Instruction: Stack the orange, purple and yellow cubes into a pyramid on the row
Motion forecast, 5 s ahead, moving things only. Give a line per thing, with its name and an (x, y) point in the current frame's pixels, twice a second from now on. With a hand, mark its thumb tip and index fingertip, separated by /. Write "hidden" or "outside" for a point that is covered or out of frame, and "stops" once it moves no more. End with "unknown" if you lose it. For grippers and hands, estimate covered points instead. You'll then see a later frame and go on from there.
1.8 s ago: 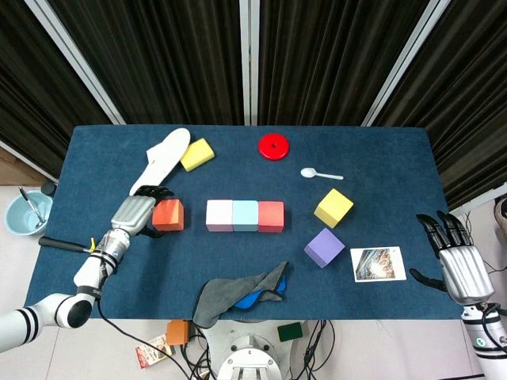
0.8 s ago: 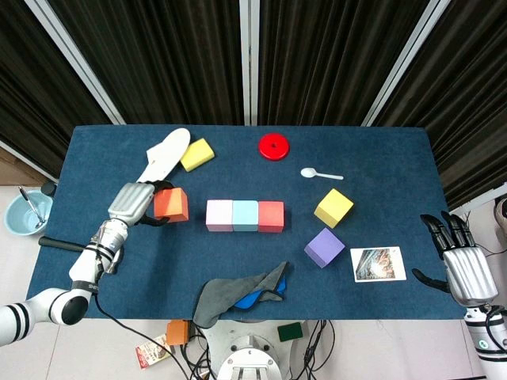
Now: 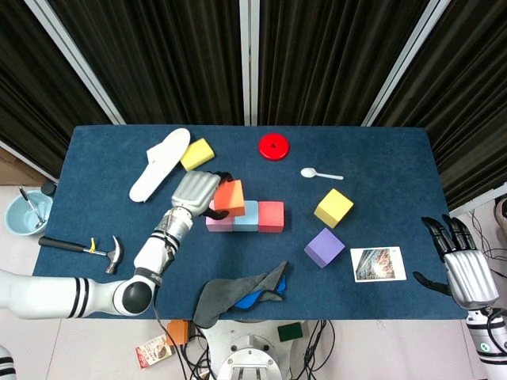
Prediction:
left robot hand: (228, 212)/(232, 179) (229, 218)/(234, 186) (231, 218)/(237, 187) stops

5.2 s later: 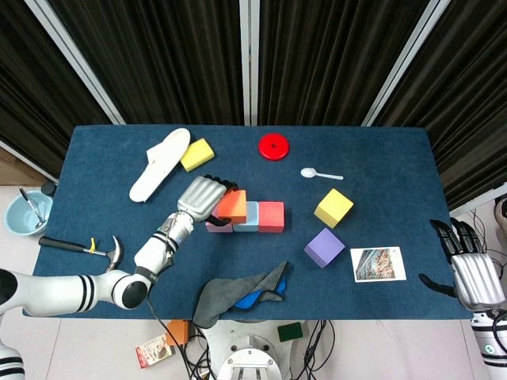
left robot hand: (231, 219)/(238, 188) (232, 220)/(237, 188) (234, 219)/(237, 187) (220, 214)/(226, 177) (190, 209)/(201, 173) (173, 219)/(181, 189) (168, 228)/(175, 200) (164, 230)/(170, 202) stops
right robot hand: (419, 275)/(430, 220) (421, 275)/(432, 221) (421, 275)/(432, 220) (414, 274)/(422, 218) (381, 264)/(379, 209) (322, 246)/(306, 193) (270, 233)/(247, 181) (250, 226)/(230, 177) (244, 222)/(227, 183) (241, 221)/(228, 187) (238, 221)/(225, 188)

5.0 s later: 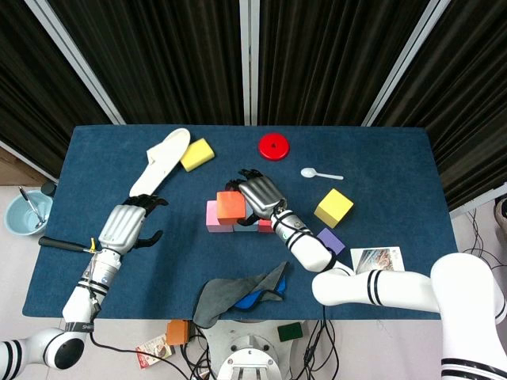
purple cube: (324, 248) (324, 248) (324, 248) (324, 248) (324, 248) (319, 242) (305, 215) (279, 207) (267, 205) (263, 206) (259, 207)
left robot hand: (162, 231)/(168, 203) (163, 231)/(168, 203) (159, 228)/(165, 200) (156, 227)/(162, 198) (156, 228)/(161, 199) (154, 228)/(159, 198) (152, 230)/(157, 200) (150, 230)/(153, 201) stops
right robot hand: (238, 221)/(225, 188) (241, 223)/(224, 181) (271, 225)/(251, 177) (321, 242)/(296, 198) (339, 256)/(312, 220) (330, 252)/(313, 224) (312, 228)/(306, 196) (284, 221)/(281, 188) (270, 218)/(269, 185) (264, 220)/(264, 187) (260, 220)/(260, 187)

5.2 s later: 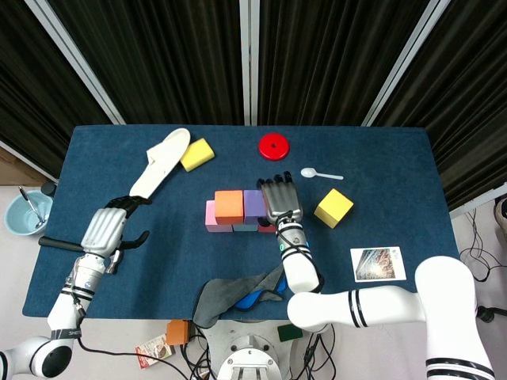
left robot hand: (148, 231)/(151, 202) (149, 231)/(152, 202) (150, 231)/(154, 202) (151, 231)/(154, 202) (150, 232)/(154, 202) (151, 232)/(154, 203) (153, 231)/(156, 203) (156, 233)/(160, 205) stops
right robot hand: (258, 220)/(258, 186) (262, 222)/(259, 182) (263, 221)/(261, 182) (260, 220)/(260, 184) (258, 221)/(258, 185) (259, 221)/(258, 181) (265, 222)/(262, 175) (300, 222)/(291, 174) (330, 219)/(316, 176) (343, 216)/(324, 180) (339, 215)/(320, 184)

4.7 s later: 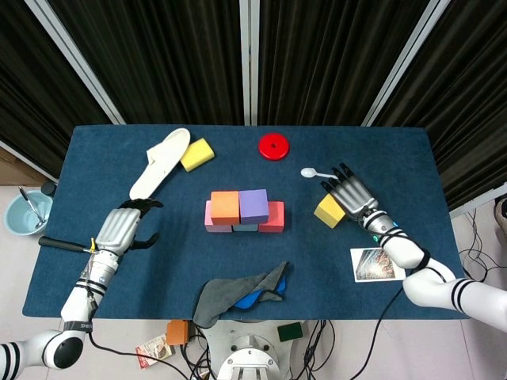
yellow cube: (334, 208) (325, 204) (301, 197) (268, 197) (249, 198) (248, 198) (250, 198) (250, 194) (242, 199) (238, 199) (237, 198)
right robot hand: (343, 217)/(322, 184) (337, 214)/(319, 184) (314, 213)/(300, 174) (279, 212)/(267, 171) (259, 213)/(243, 171) (259, 212)/(236, 168) (264, 210)/(240, 169) (263, 206)/(245, 168) (253, 213)/(240, 172) (249, 214)/(236, 172) (247, 213)/(236, 171)

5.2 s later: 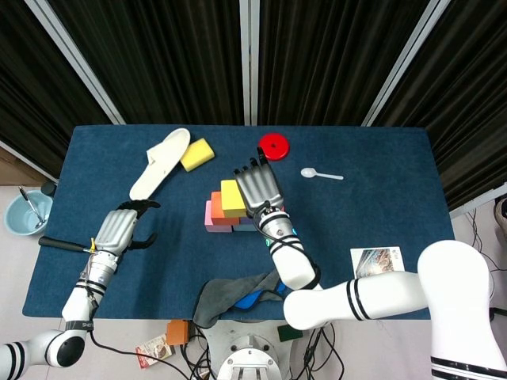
left robot hand: (156, 234)/(160, 206) (158, 234)/(162, 206) (163, 233)/(169, 206) (174, 243)/(182, 216) (186, 253)/(196, 225) (190, 253)/(200, 225) (192, 251)/(201, 223) (191, 251)/(200, 222) (187, 249)/(197, 222) (137, 231)/(140, 200) (75, 256)/(71, 222)
right robot hand: (247, 214)/(235, 172) (249, 214)/(236, 170) (253, 215)/(234, 158) (299, 212)/(289, 156) (305, 215)/(294, 165) (290, 214)/(278, 168) (283, 212)/(269, 166) (283, 210)/(269, 164) (286, 209)/(275, 162) (349, 200)/(349, 144) (423, 249)/(446, 194)

